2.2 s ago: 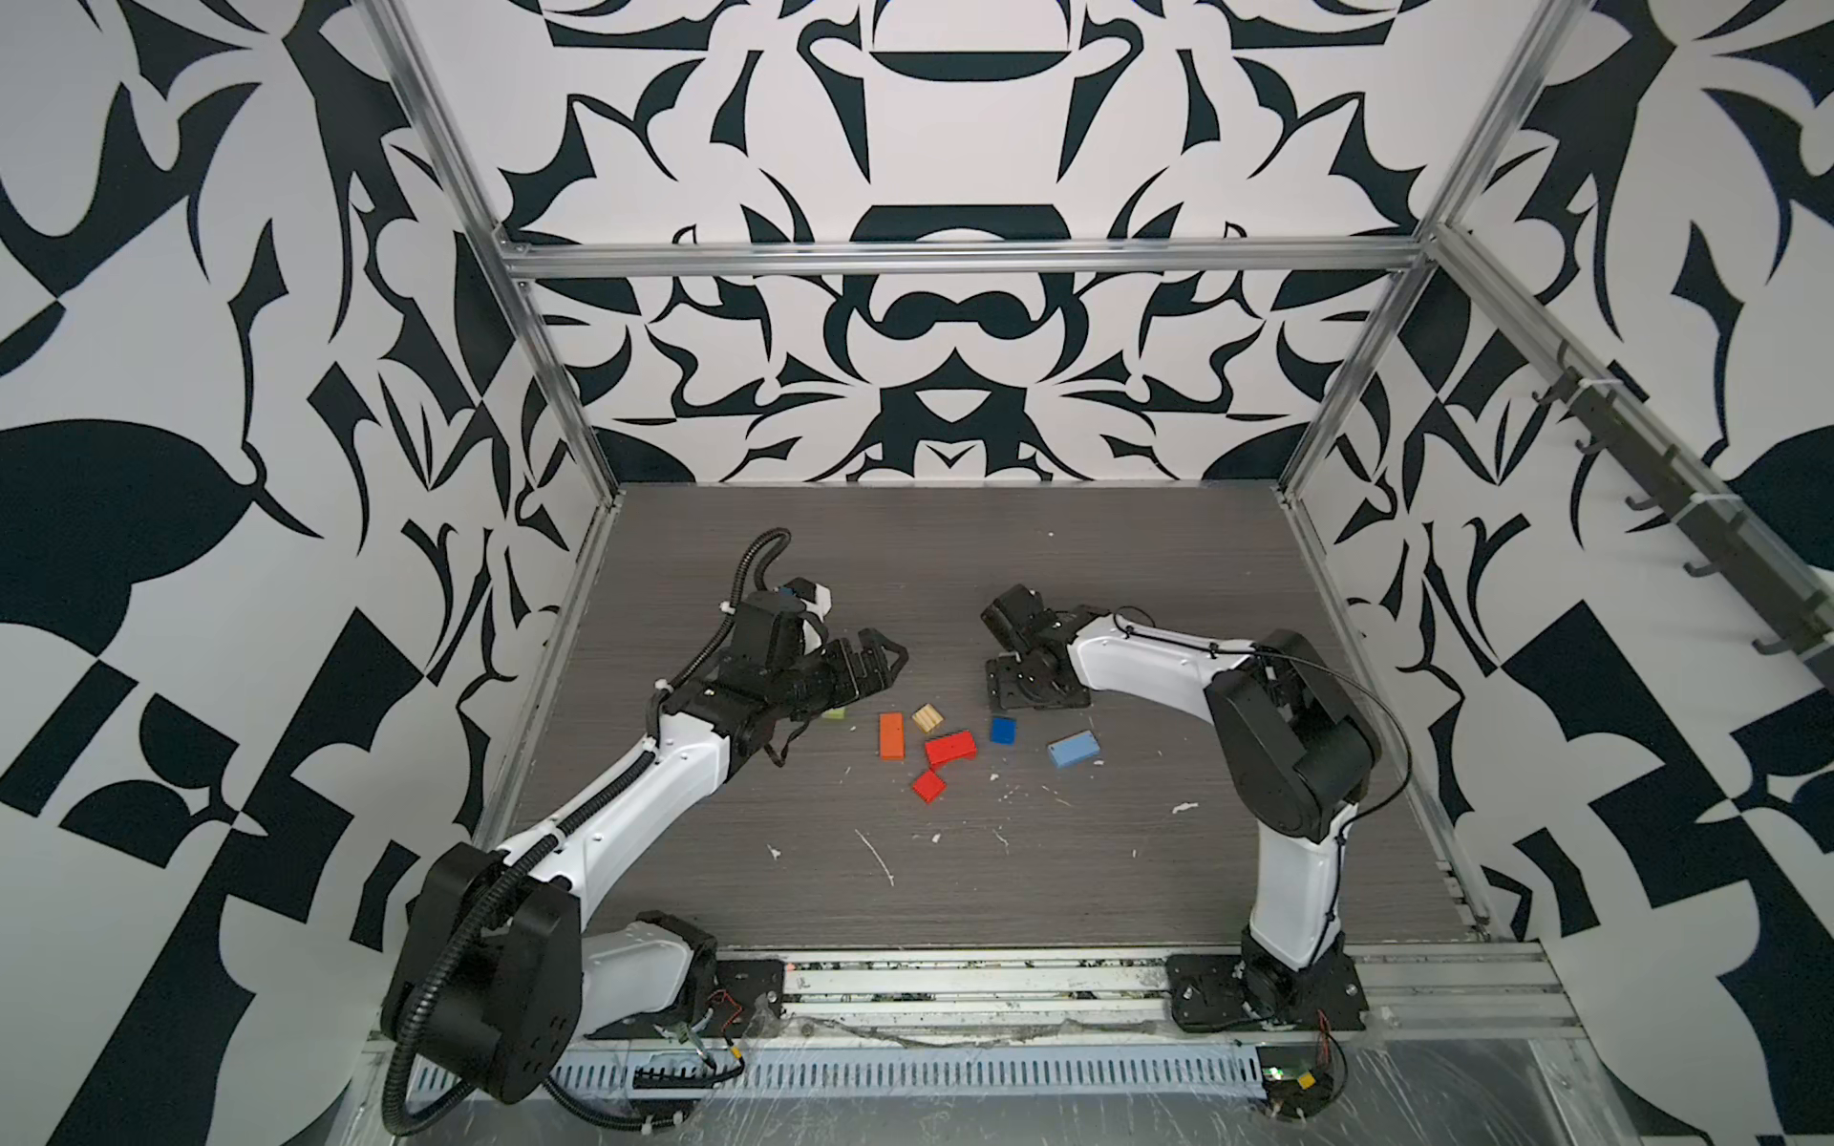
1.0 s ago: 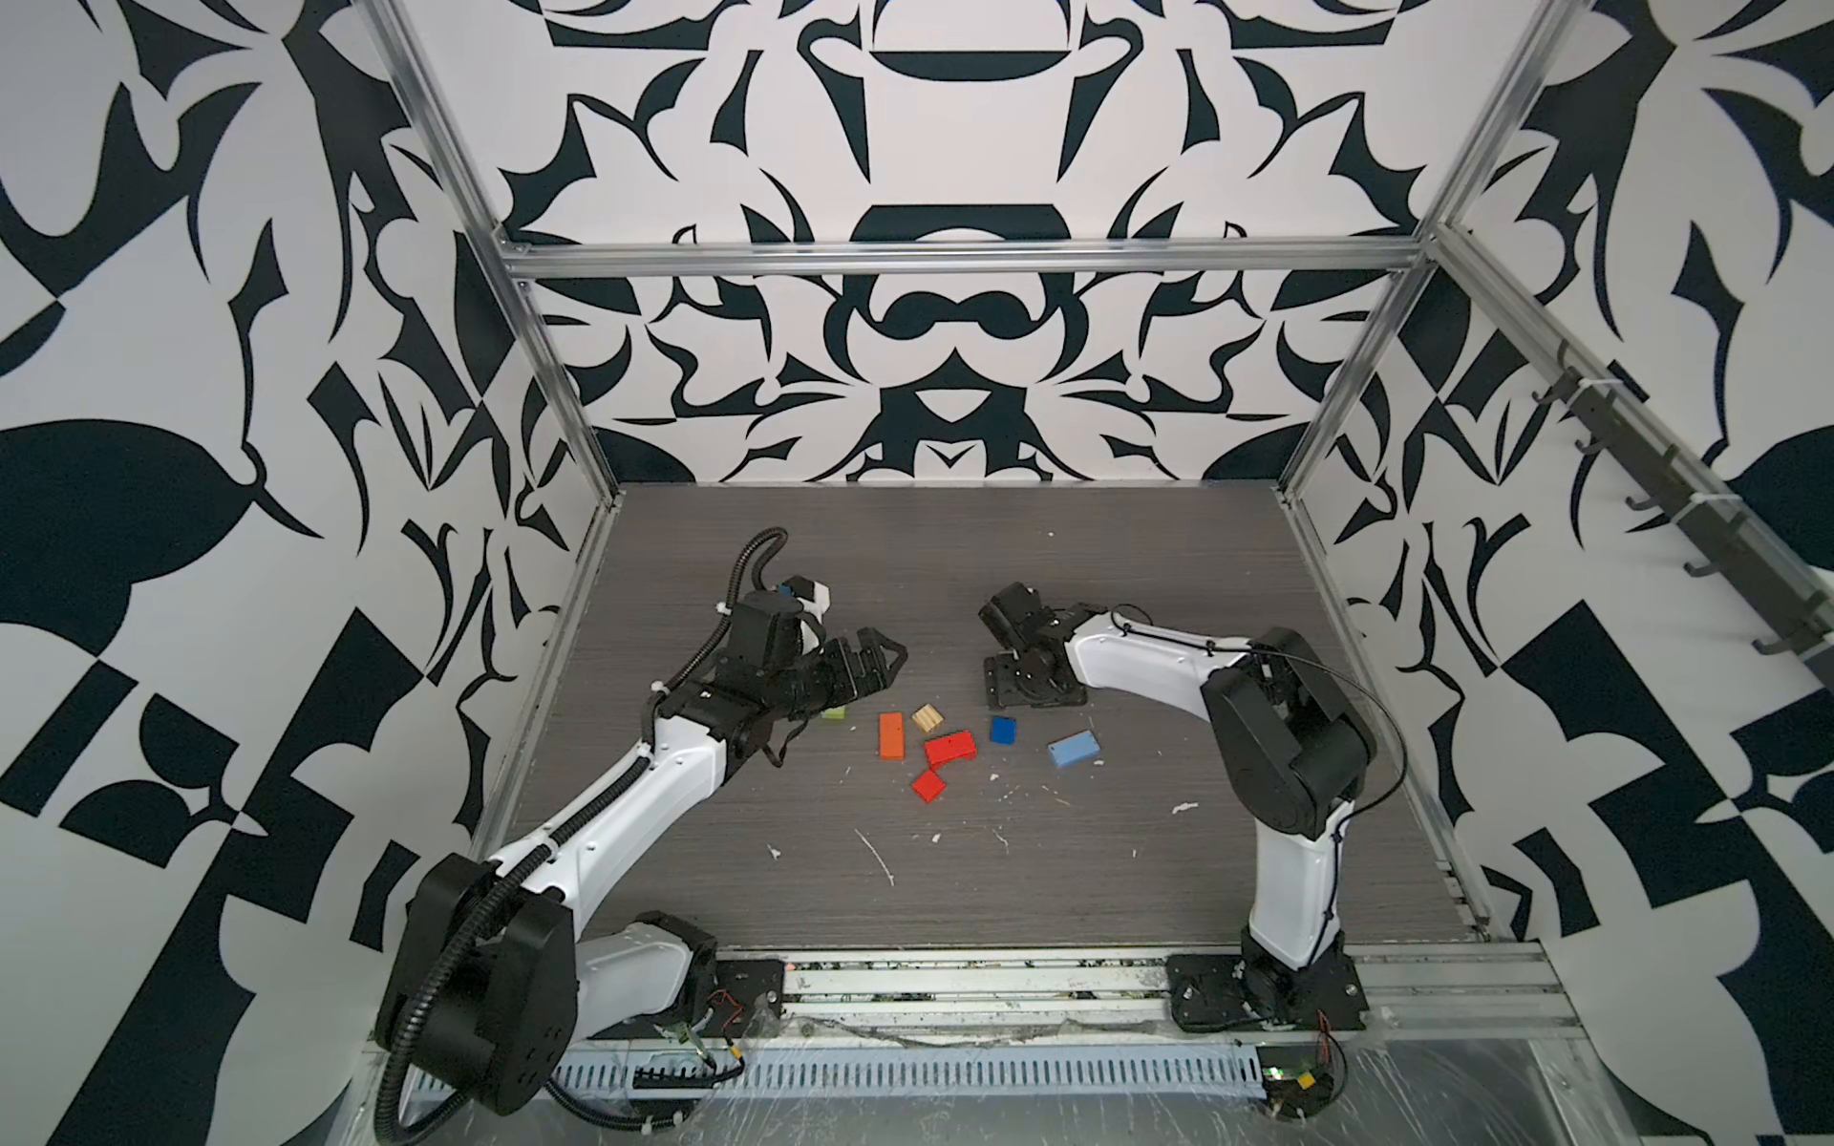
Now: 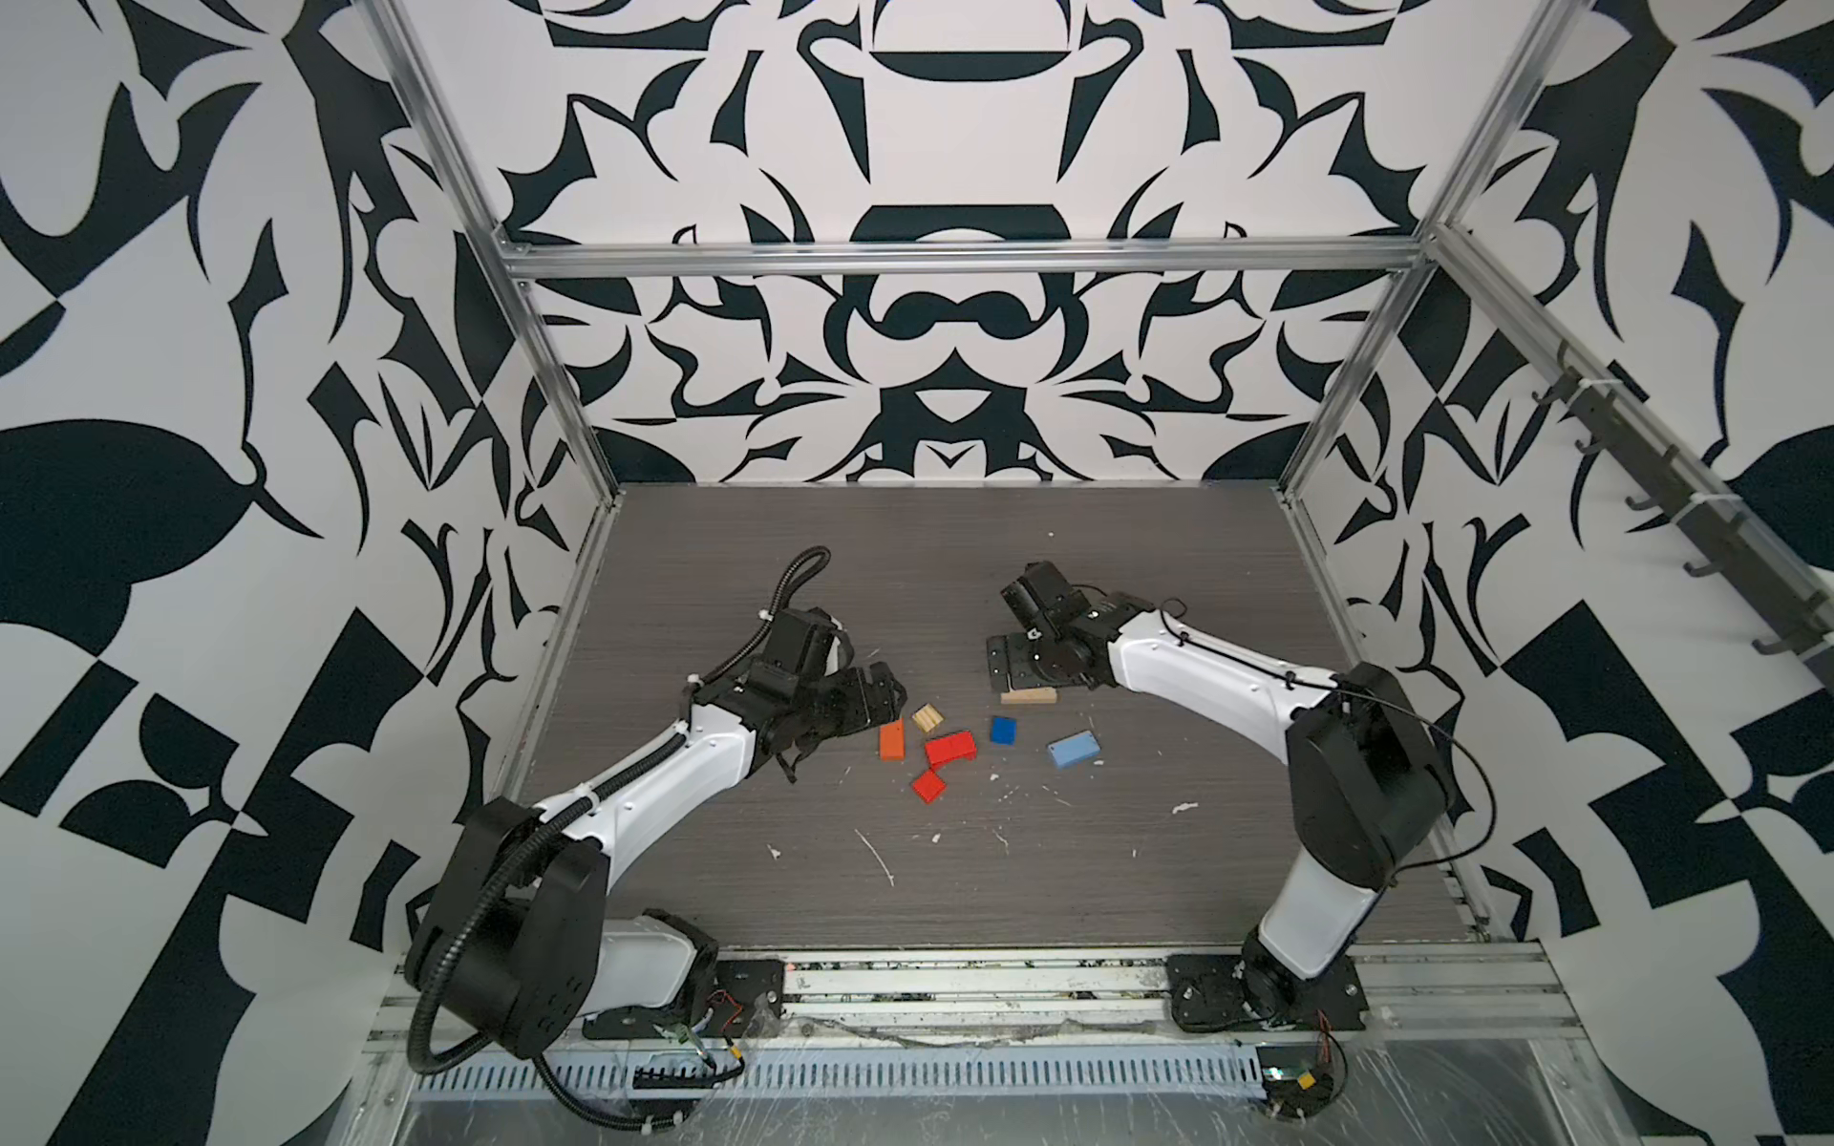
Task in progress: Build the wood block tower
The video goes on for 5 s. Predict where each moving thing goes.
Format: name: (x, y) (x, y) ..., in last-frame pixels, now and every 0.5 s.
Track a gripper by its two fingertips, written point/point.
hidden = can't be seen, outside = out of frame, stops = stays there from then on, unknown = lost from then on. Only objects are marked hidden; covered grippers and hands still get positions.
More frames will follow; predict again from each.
robot's right gripper: (1000, 670)/(1069, 665) (1032, 730)/(1102, 729) (1042, 756)/(1102, 769) (1037, 749)/(1092, 763) (1047, 744)/(1096, 758) (1048, 742)/(1089, 750) (1066, 749)/(1093, 753) (1082, 748)/(1101, 750) (1082, 736)/(1101, 738) (1070, 705)/(1089, 706) (1047, 686)/(1066, 686)

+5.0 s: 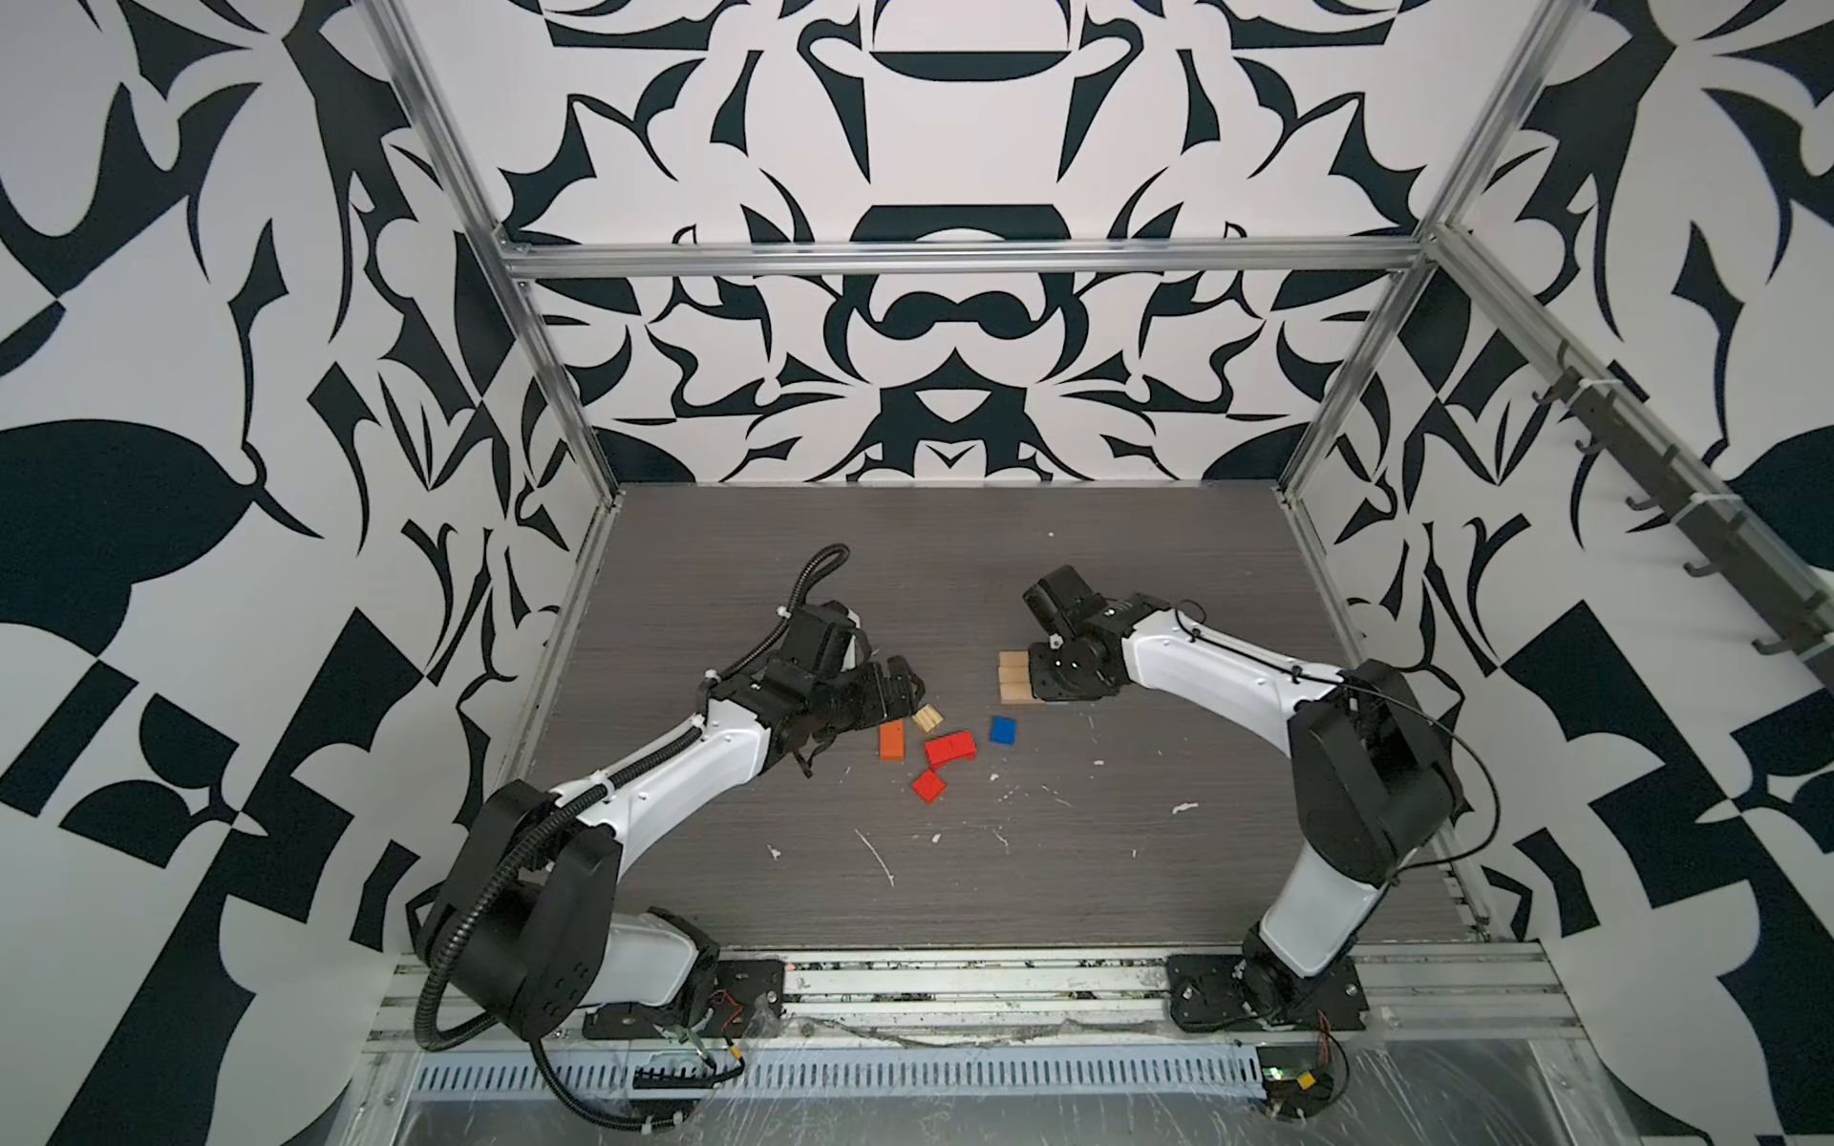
robot's right gripper: (1047, 686)/(1066, 686) (1035, 678)/(1053, 677) (1028, 676)/(1046, 675) (1029, 673)/(1047, 672) (1031, 672)/(1049, 671) (1031, 676)/(1049, 675) (1030, 675)/(1050, 675) (1027, 673)/(1051, 672) (1027, 673)/(1051, 672) (1020, 664)/(1057, 664) (1009, 641)/(1074, 641)

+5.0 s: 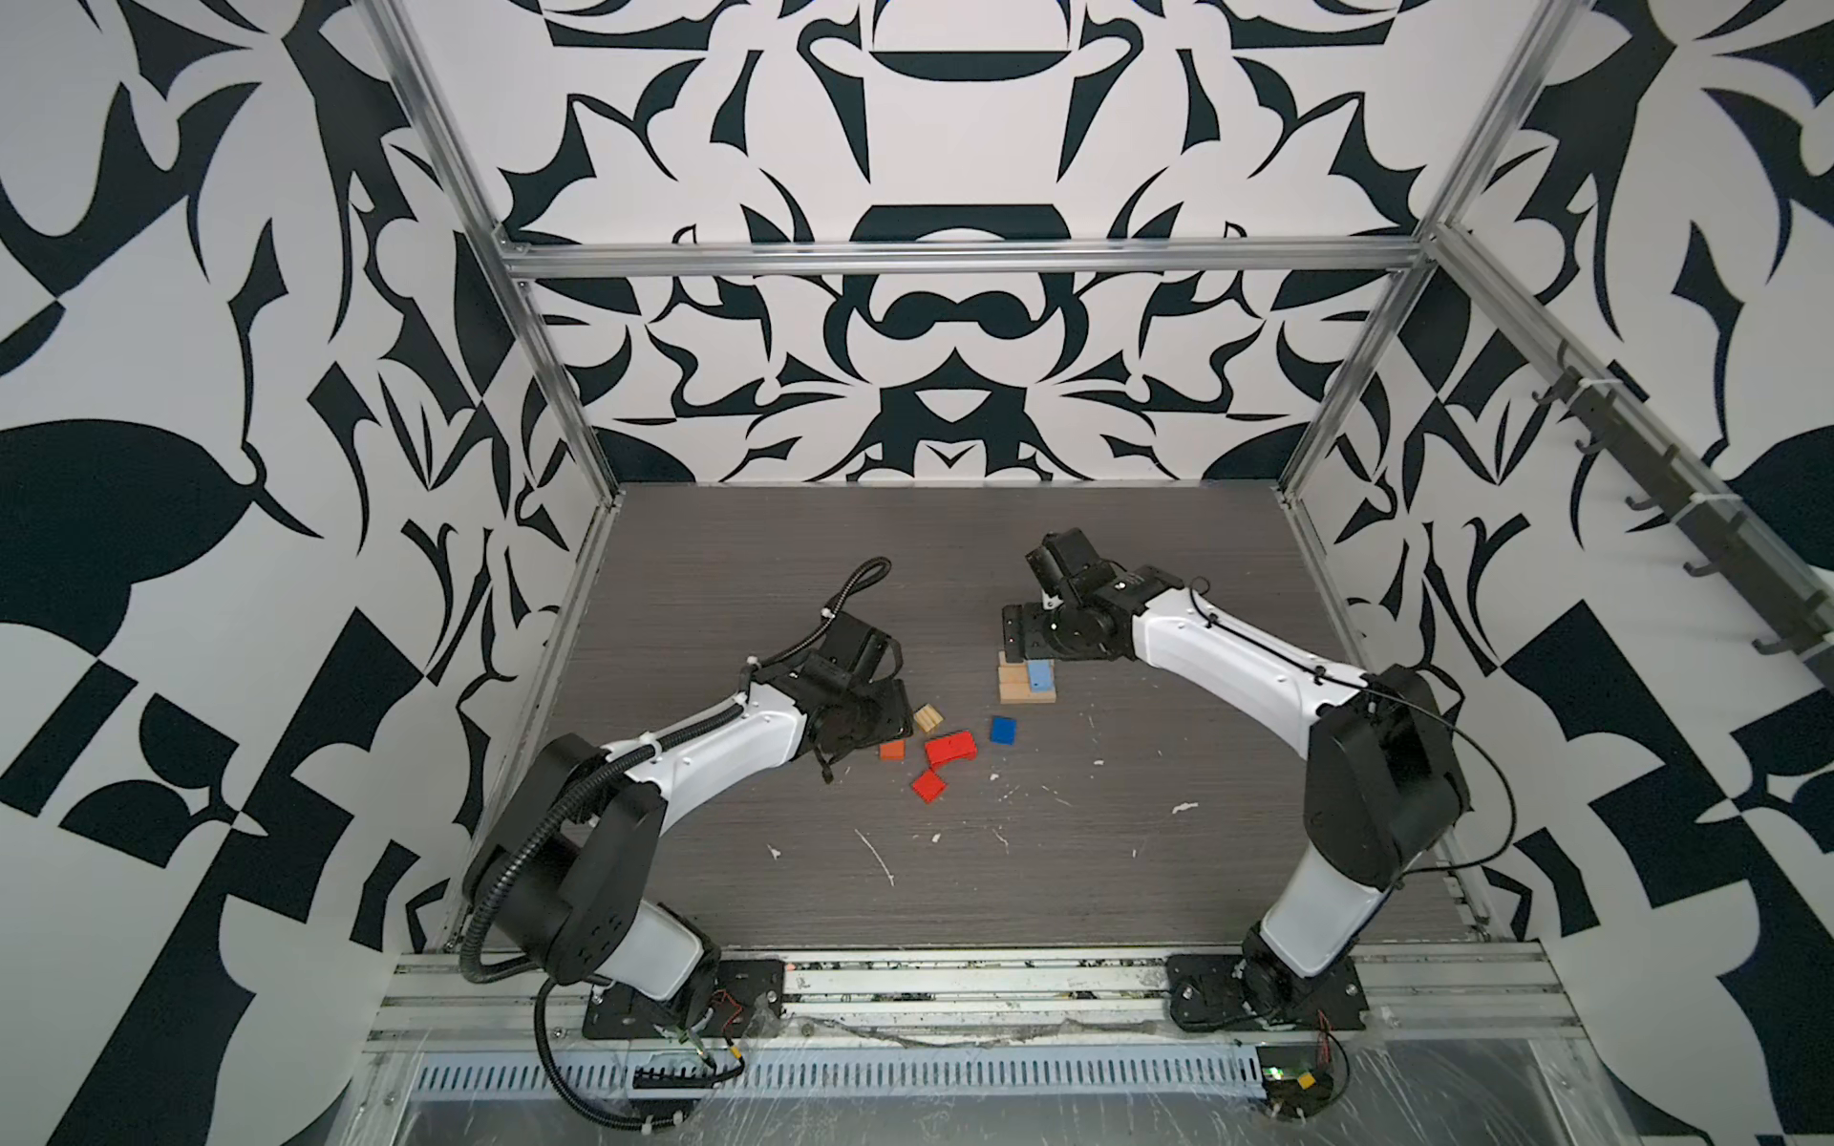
orange rectangular block: (891, 736) (891, 736) (894, 734) (900, 728) (906, 722) (928, 702) (982, 670) (1012, 659) stops
robot's left gripper: (870, 728)/(912, 717) (871, 731)/(911, 723) (869, 738)/(906, 732) (876, 740)/(905, 736) (883, 735)/(908, 731) (927, 697)/(950, 693) (981, 668)/(1003, 664) (1004, 660)/(1025, 655) stops
robot's right gripper: (1009, 641)/(1074, 641) (1023, 656)/(1092, 655) (1022, 656)/(1090, 653) (1026, 656)/(1092, 654) (1029, 655)/(1095, 654) (1046, 654)/(1110, 658) (1063, 669)/(1127, 677) stops

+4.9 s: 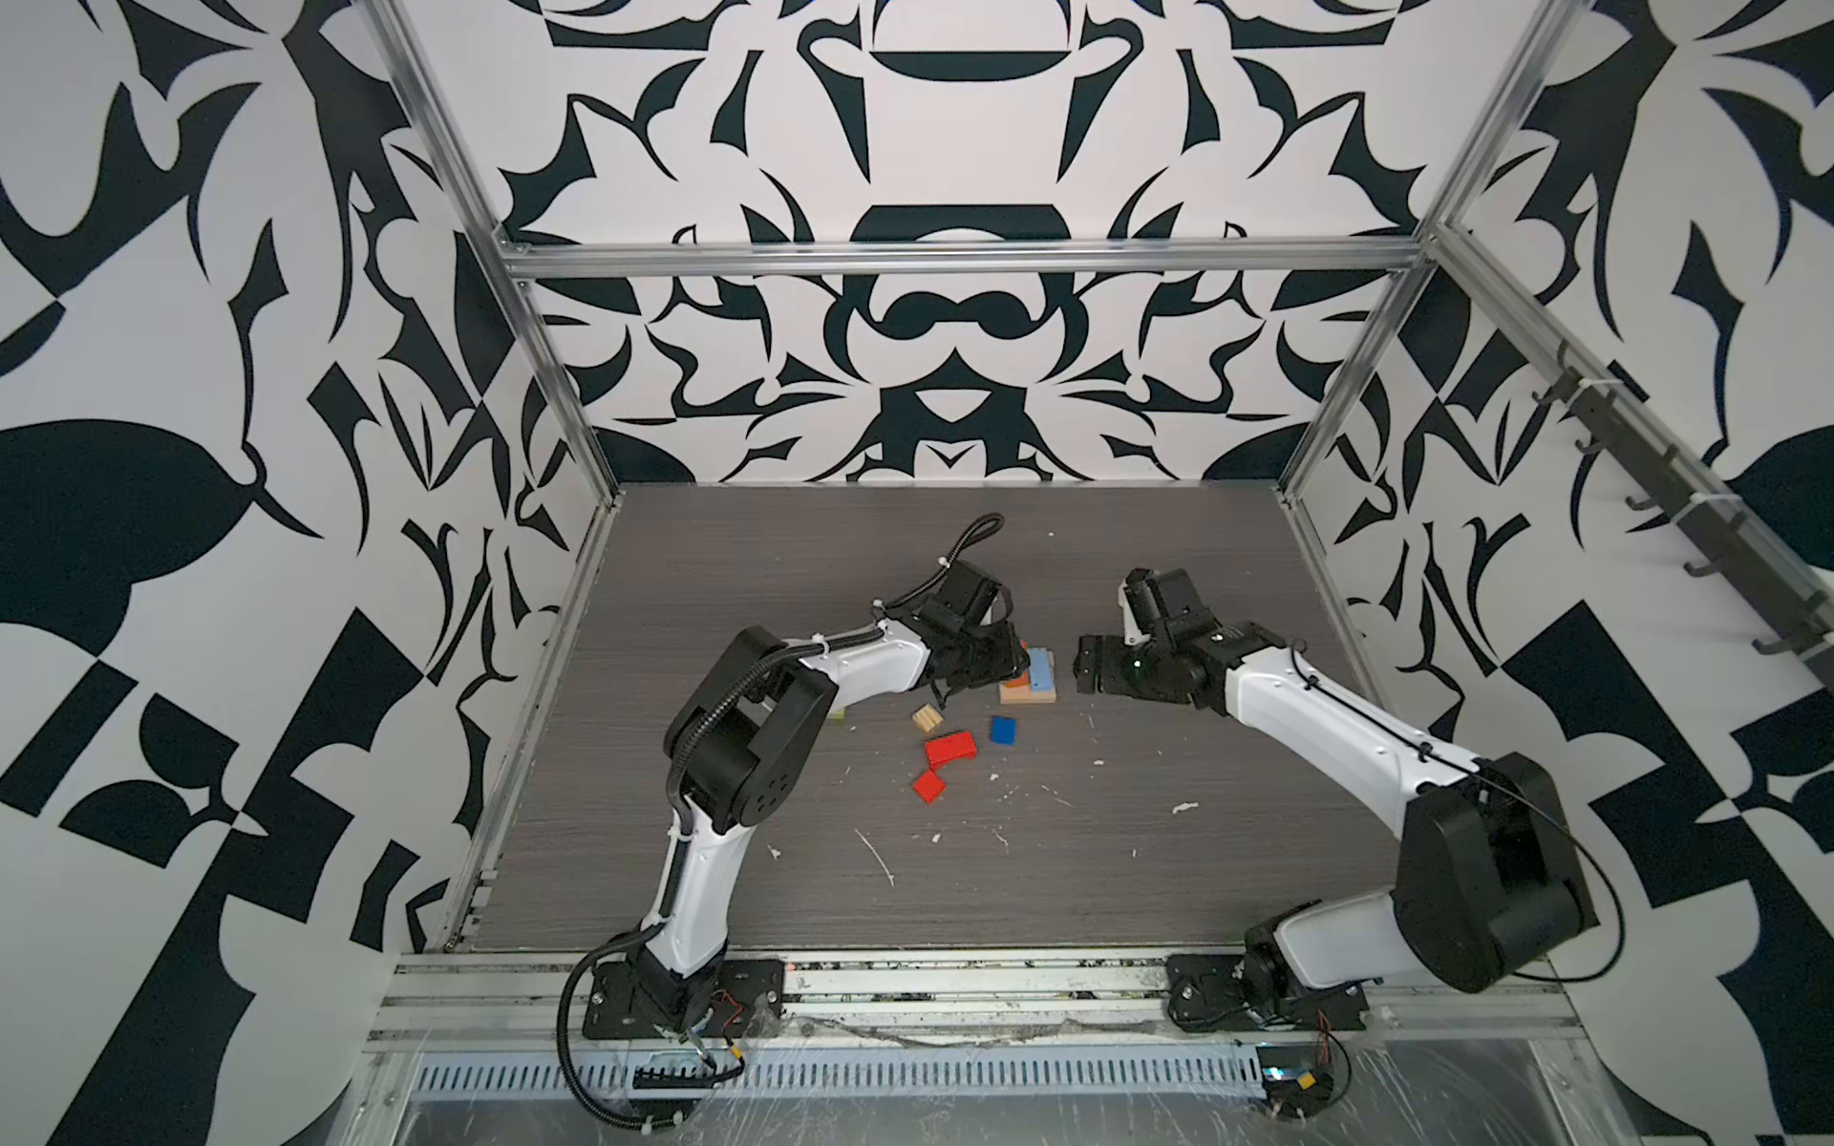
robot's left gripper: (1009, 667)/(1029, 662) (1008, 669)/(1031, 663) (1007, 669)/(1031, 663) (1007, 669)/(1032, 662) (1005, 666)/(1034, 660) (975, 662)/(1031, 652) (941, 671)/(1007, 661) stops

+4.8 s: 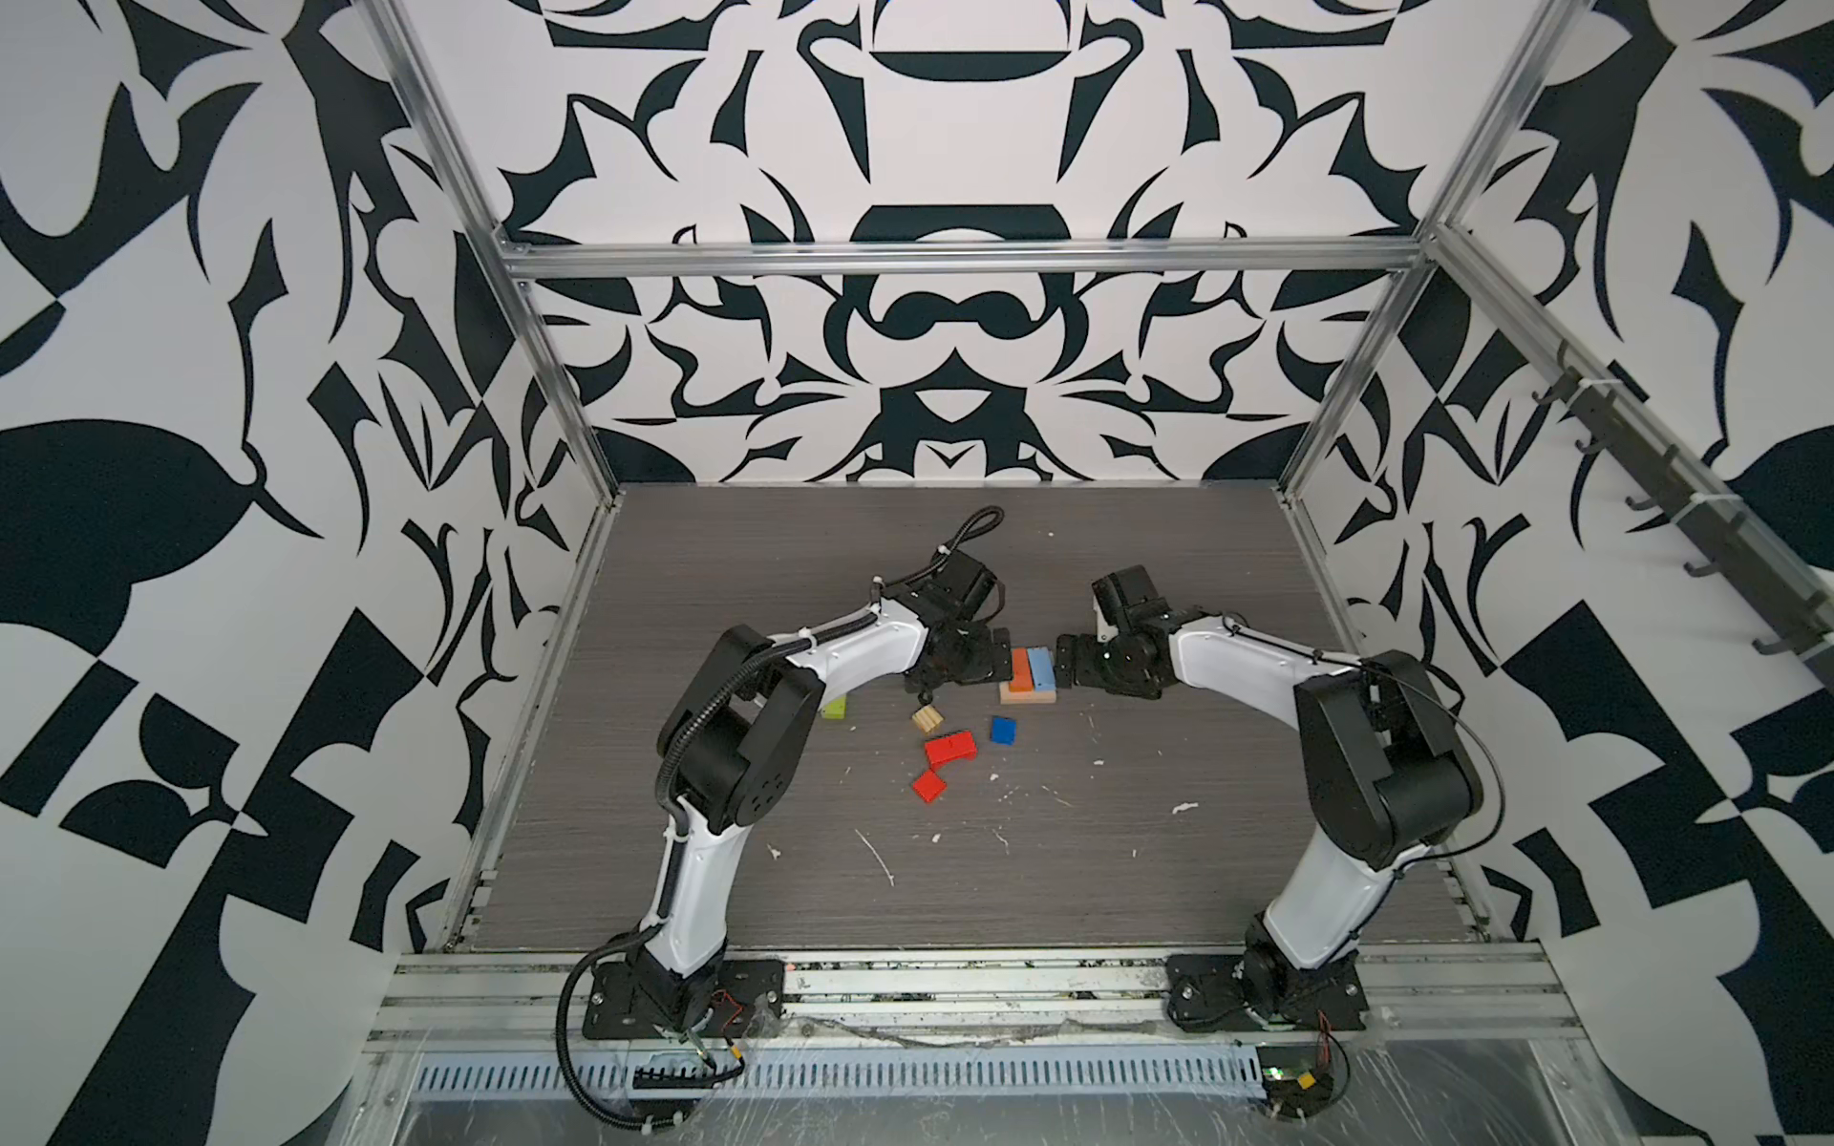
robot's left gripper: (937, 676)/(1004, 667) (937, 676)/(1004, 667) (939, 673)/(1005, 664) (938, 676)/(1005, 667) (938, 677)/(1005, 669) (938, 677)/(1005, 669) (938, 676)/(1005, 668) (933, 658)/(1002, 648) (875, 682)/(944, 665) (831, 699)/(896, 672) (821, 701)/(885, 672)
robot's right gripper: (1058, 672)/(1118, 682) (1057, 672)/(1116, 682) (1055, 672)/(1114, 683) (1055, 672)/(1113, 682) (1054, 672)/(1112, 682) (1054, 671)/(1112, 682) (1056, 664)/(1115, 674) (1057, 654)/(1118, 663) (984, 695)/(1043, 683) (934, 741)/(988, 717) (924, 754)/(980, 732)

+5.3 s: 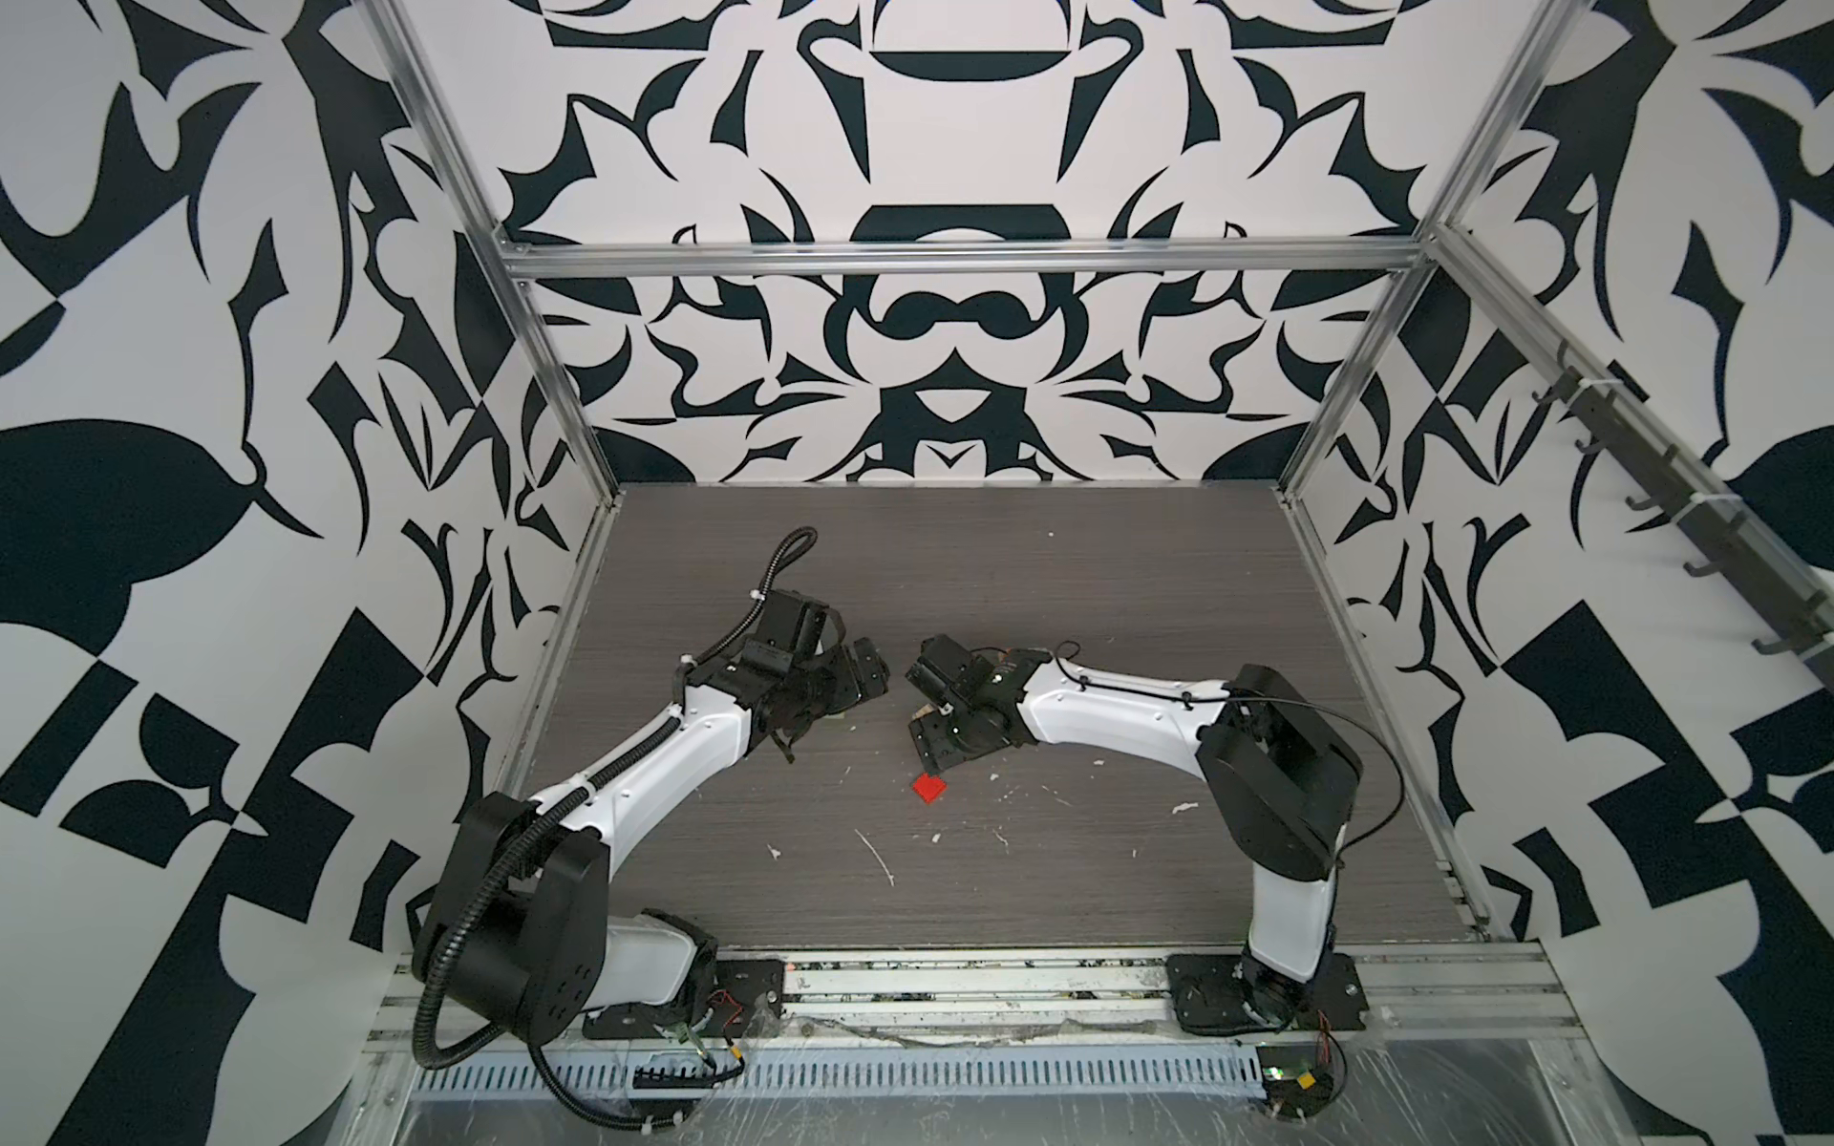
robot's left gripper: (822, 700)/(885, 670) (825, 703)/(888, 673) (827, 705)/(889, 676) (829, 704)/(891, 675) (833, 703)/(894, 673) (838, 699)/(899, 669) (849, 697)/(907, 668) (864, 681)/(919, 656) stops
robot's right gripper: (925, 754)/(978, 735) (928, 752)/(972, 738) (930, 754)/(978, 739) (938, 744)/(976, 731) (963, 687)/(1003, 680) (1014, 649)/(1053, 649) stops

